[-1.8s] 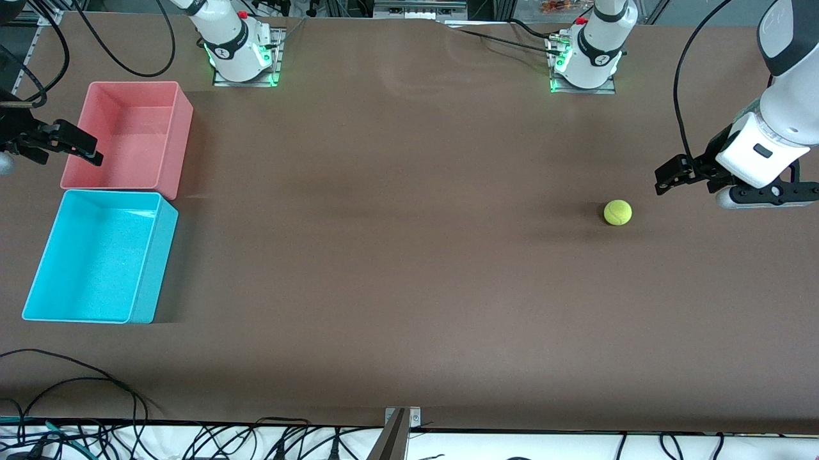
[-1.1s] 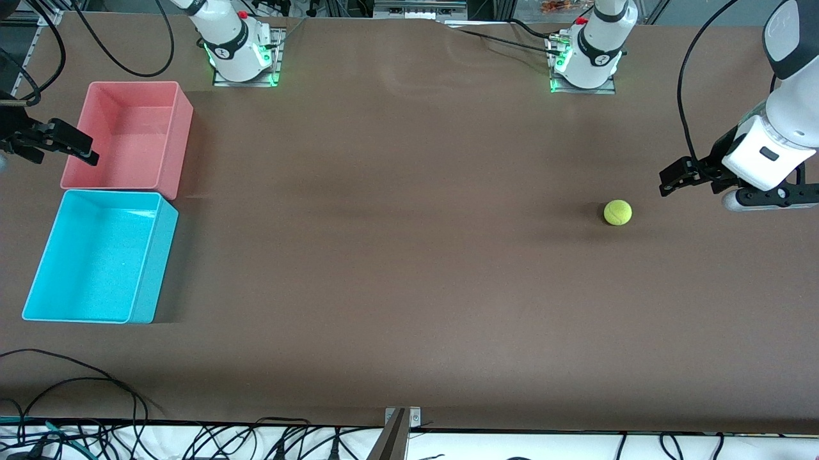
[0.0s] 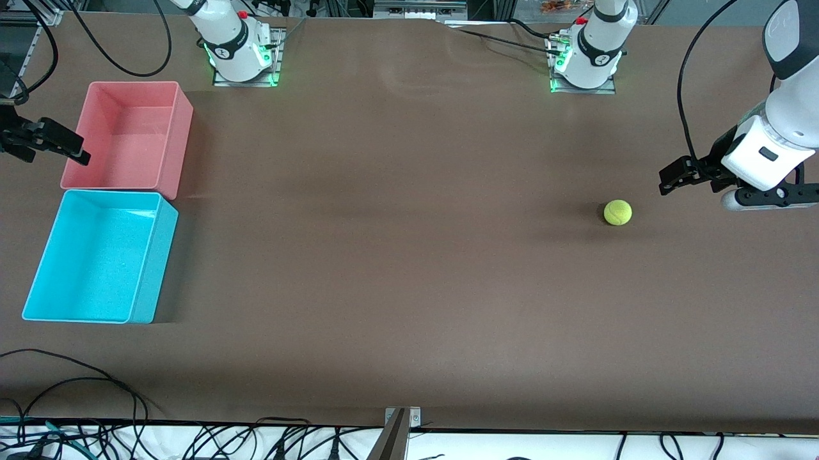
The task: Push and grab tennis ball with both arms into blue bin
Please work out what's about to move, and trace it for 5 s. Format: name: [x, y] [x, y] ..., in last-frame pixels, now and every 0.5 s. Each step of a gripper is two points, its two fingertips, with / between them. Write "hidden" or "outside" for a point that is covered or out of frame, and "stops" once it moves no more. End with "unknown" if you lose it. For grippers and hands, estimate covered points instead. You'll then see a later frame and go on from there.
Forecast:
yellow tennis ball: [618, 212] [618, 212] [618, 212] [618, 212] [618, 212] [618, 212] [618, 212] [618, 212] [618, 212] [603, 212] [534, 209]
robot's left gripper: [663, 190]/[711, 187] [667, 187]/[716, 184] [683, 191]/[707, 189] [713, 186]/[713, 186] [723, 197]/[723, 197] [689, 211]/[689, 211] [670, 215]/[670, 215] [662, 219]/[661, 218] [674, 217]/[674, 216] [629, 217]/[629, 217] [550, 213]/[550, 213]

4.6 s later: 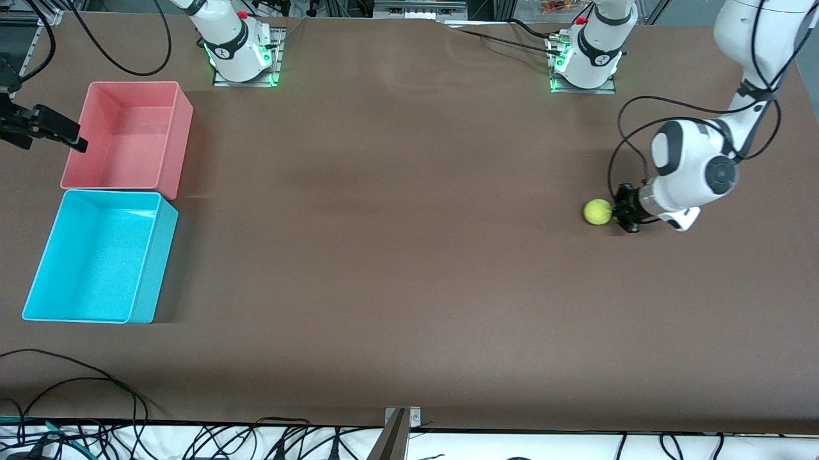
yellow tennis ball: [598, 212] [511, 207] [429, 199] [362, 187] [305, 174] [264, 161] [237, 152] [216, 144] hidden hidden hidden
robot's left gripper: [610, 216]/[610, 216] [529, 214]/[529, 214] [558, 221]/[558, 221] [619, 234]/[619, 234] [665, 252]/[669, 239] [681, 261]/[707, 237] [692, 255]/[732, 244] [664, 238]/[709, 236] [653, 221]/[700, 226] [651, 218]/[699, 225] [660, 204]/[710, 212]
robot's right gripper: [32, 145]/[83, 147] [32, 145]/[83, 147] [39, 146]/[90, 148] [87, 158]/[137, 155] [143, 166]/[187, 162] [184, 147]/[222, 144] [211, 136]/[245, 133] [206, 134]/[239, 130] [204, 134]/[237, 129] [199, 135]/[232, 129] [194, 136]/[226, 129]

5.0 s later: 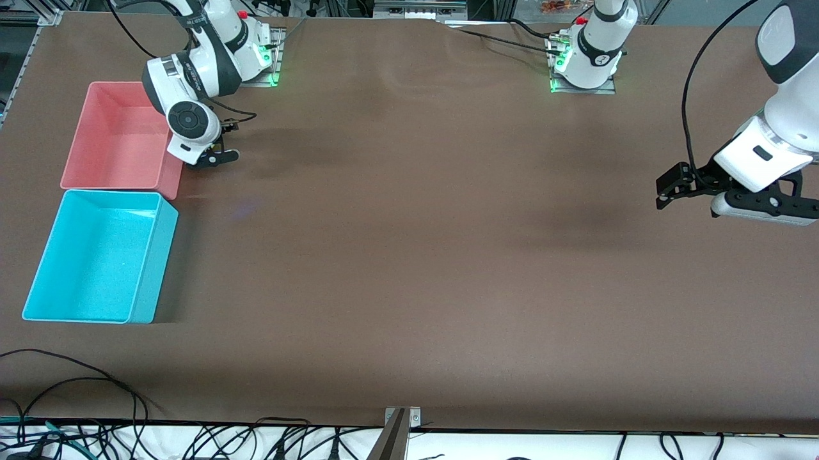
yellow tennis ball: hidden hidden hidden hidden hidden [136, 199] [128, 221] [127, 219] [135, 216] [139, 219] [142, 223]
robot's right gripper: [194, 136]/[226, 129] [195, 140]/[226, 133] [199, 138]/[223, 133] [196, 146]/[218, 141] [172, 170]/[199, 166] [123, 202]/[154, 196] [119, 225]/[145, 218] [124, 223]/[146, 216] [134, 220]/[154, 212] [124, 223]/[151, 213] [87, 221]/[119, 211]

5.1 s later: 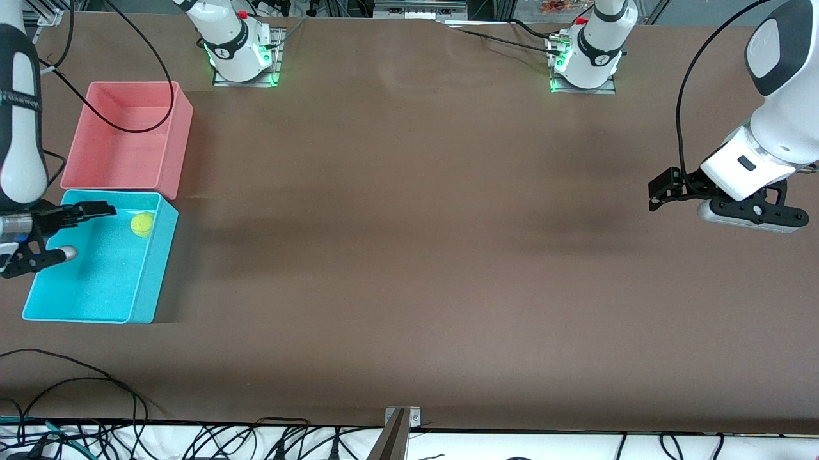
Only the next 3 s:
robot's left gripper: [653, 206]/[702, 214] [653, 206]/[703, 214] [654, 206]/[704, 214] [661, 203]/[712, 210] [668, 199]/[720, 204] [670, 198]/[721, 201] [676, 199]/[728, 202]
robot's right gripper: [78, 222]/[113, 211] [56, 216]/[97, 206] [42, 208]/[92, 199] [44, 202]/[93, 198] [60, 171]/[108, 176] [81, 161]/[128, 163] [84, 160]/[132, 161]

